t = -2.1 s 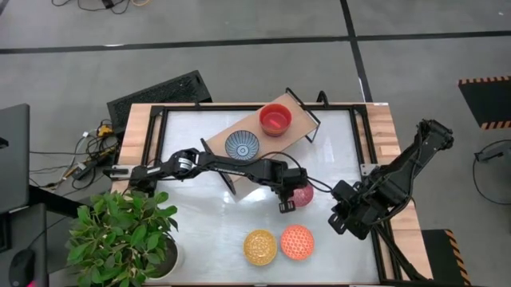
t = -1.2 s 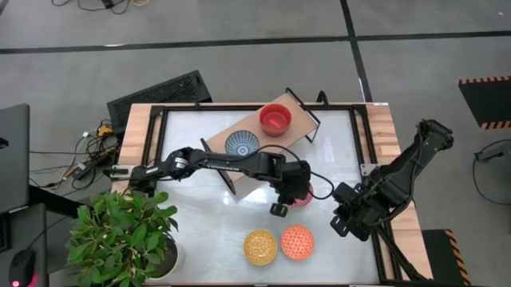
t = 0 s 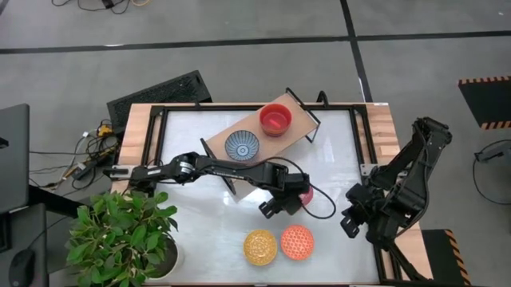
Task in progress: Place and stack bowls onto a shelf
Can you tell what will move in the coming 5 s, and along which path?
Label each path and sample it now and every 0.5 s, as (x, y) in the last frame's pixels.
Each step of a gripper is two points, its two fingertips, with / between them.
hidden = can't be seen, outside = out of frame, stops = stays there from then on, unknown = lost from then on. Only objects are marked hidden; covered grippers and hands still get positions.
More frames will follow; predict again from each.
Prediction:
pink patterned bowl: (299, 193) (299, 192) (299, 190) (298, 180) (296, 163) (294, 150) hidden hidden hidden hidden hidden
robot's left gripper: (294, 201)/(285, 208) (292, 200)/(287, 204) (290, 202)/(289, 203) (291, 197)/(291, 197) (294, 188)/(294, 188) (283, 153)/(283, 153) (244, 139)/(244, 139) (248, 151)/(248, 151) (250, 152)/(250, 153) (250, 152)/(250, 152) (253, 149)/(253, 149)

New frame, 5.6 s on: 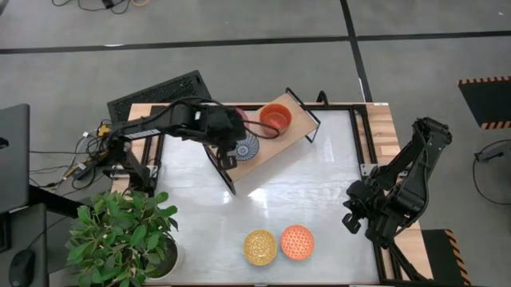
pink patterned bowl: (231, 124) (238, 136) (241, 139) (242, 141) stops
robot's left gripper: (238, 143)/(238, 143) (240, 153)/(240, 153) (247, 158)/(247, 158) (247, 156)/(247, 157) (246, 161)/(246, 161) (245, 157)/(245, 164) (245, 142)/(246, 152) (265, 148)/(266, 154) (260, 190)/(259, 199) (250, 209)/(247, 221) (260, 224)/(257, 236)
robot's right gripper: (344, 204)/(345, 203) (344, 203)/(345, 203) (344, 203)/(345, 203) (344, 203)/(345, 203) (344, 203)/(345, 203) (344, 203)/(345, 203) (344, 203)/(345, 202) (344, 203)/(345, 202) (342, 205)/(343, 203) (326, 216)/(328, 214) (318, 244)/(320, 242)

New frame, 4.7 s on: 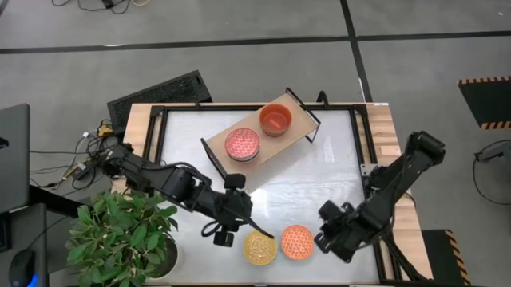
yellow patterned bowl: (259, 247) (259, 247) (259, 247) (259, 247) (259, 248) (257, 247) (251, 245) (253, 215) (256, 185) (252, 152) (243, 132)
robot's left gripper: (252, 211)/(250, 223) (262, 230)/(259, 240) (270, 222)/(268, 232) (272, 229)/(269, 238) (270, 231)/(267, 240) (264, 235)/(263, 235) (257, 228)/(257, 228) (260, 215)/(260, 215) (260, 176)/(260, 176) (247, 125)/(247, 125) (235, 123)/(235, 123)
robot's right gripper: (321, 230)/(323, 228) (319, 246)/(321, 244) (319, 249)/(321, 248) (321, 250)/(323, 249) (321, 250)/(323, 249) (320, 251)/(322, 249) (318, 249)/(320, 247) (317, 248)/(319, 246) (315, 246)/(318, 244) stops

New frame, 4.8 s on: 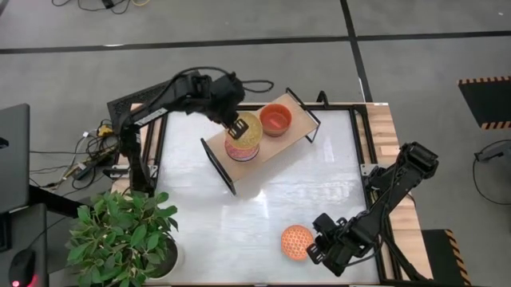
robot's left gripper: (236, 119)/(236, 119) (235, 125)/(235, 125) (236, 129)/(236, 129) (233, 130)/(233, 130) (234, 129)/(237, 131) (235, 123)/(239, 128) (238, 119)/(239, 120) (238, 124)/(238, 124) (238, 127)/(238, 127) (255, 134)/(255, 134) (267, 174)/(267, 180)

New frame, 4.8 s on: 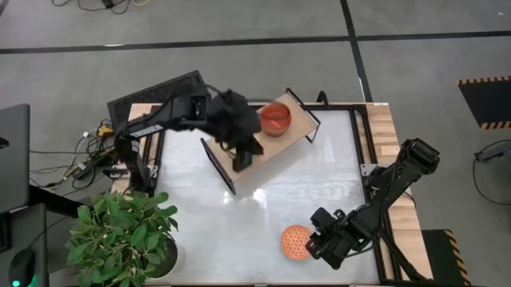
orange patterned bowl: (297, 242) (297, 242) (297, 242) (293, 240) (282, 233) (271, 226) (271, 226) (271, 226) (270, 224) (265, 222) (263, 224)
robot's left gripper: (264, 151)/(264, 154) (277, 196)/(275, 204) (287, 211)/(286, 218) (283, 212)/(282, 219) (276, 215)/(275, 222) (266, 200)/(267, 206) (261, 205)/(263, 211) (260, 208)/(262, 215) (259, 209)/(261, 216) (255, 206)/(257, 213) (254, 213)/(257, 219)
robot's right gripper: (310, 238)/(317, 231) (315, 242)/(323, 235) (319, 249)/(326, 243) (317, 250)/(325, 245) (287, 244)/(294, 238) (296, 255)/(304, 249) (305, 257)/(313, 251) (303, 255)/(312, 250) (285, 236)/(293, 230) (278, 239)/(285, 232) (281, 242)/(287, 235)

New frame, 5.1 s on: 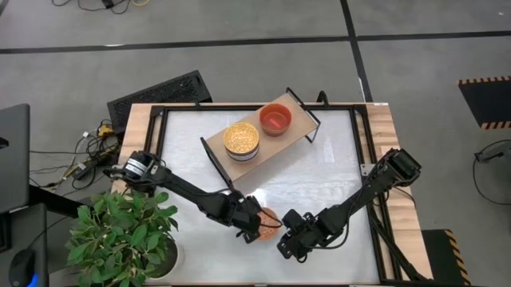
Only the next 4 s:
orange patterned bowl: (263, 224) (255, 234) (260, 235) (266, 235) (272, 229) (263, 193) (253, 157) (245, 127) (242, 125)
robot's left gripper: (253, 214)/(256, 220) (253, 221)/(253, 222) (256, 225)/(256, 225) (264, 222)/(264, 222) (273, 219)/(273, 219) (260, 173)/(260, 173) (250, 132)/(250, 132) (234, 117)/(234, 118) (234, 117)/(234, 117)
robot's right gripper: (281, 242)/(287, 235) (280, 242)/(287, 235) (287, 249)/(294, 243) (309, 259)/(317, 253) (314, 260)/(322, 255) (315, 256)/(323, 251) (319, 252)/(327, 246) (322, 247)/(330, 241) (324, 244)/(332, 238)

